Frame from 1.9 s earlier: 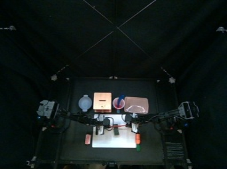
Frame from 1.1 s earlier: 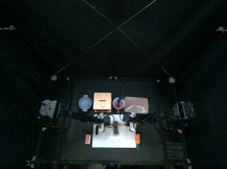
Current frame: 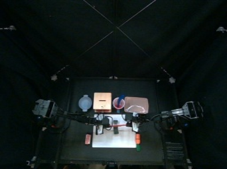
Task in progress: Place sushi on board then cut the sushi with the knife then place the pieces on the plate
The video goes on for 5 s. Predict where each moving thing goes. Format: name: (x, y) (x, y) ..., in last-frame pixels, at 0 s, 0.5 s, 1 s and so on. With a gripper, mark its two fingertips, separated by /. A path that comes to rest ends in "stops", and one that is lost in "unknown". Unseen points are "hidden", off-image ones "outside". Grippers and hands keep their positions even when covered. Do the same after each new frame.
red toy knife: (120, 126) (120, 127) (120, 127) (119, 128) (119, 128) (119, 127) (119, 127) (120, 128) (120, 129) stops
robot's left gripper: (111, 127)/(110, 130) (110, 129)/(110, 131) (110, 129)/(110, 132) (110, 129)/(110, 132) (110, 129)/(110, 132) (110, 128)/(110, 131) (111, 128)/(110, 131) (111, 128)/(110, 131) (111, 131)/(110, 134) stops
robot's right gripper: (126, 124)/(126, 124) (126, 126)/(126, 125) (126, 126)/(126, 126) (126, 127)/(126, 126) (126, 127)/(126, 126) (125, 127)/(125, 126) (125, 127)/(125, 126) (126, 126)/(126, 126) (126, 128)/(126, 128) stops

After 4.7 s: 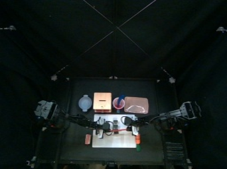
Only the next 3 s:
dark green sushi piece: (116, 132) (116, 133) (116, 133) (116, 134) (116, 135) stops
robot's right gripper: (126, 129)/(126, 128) (126, 129)/(126, 128) (126, 130)/(126, 130) (125, 132)/(125, 131) (125, 134)/(125, 133) stops

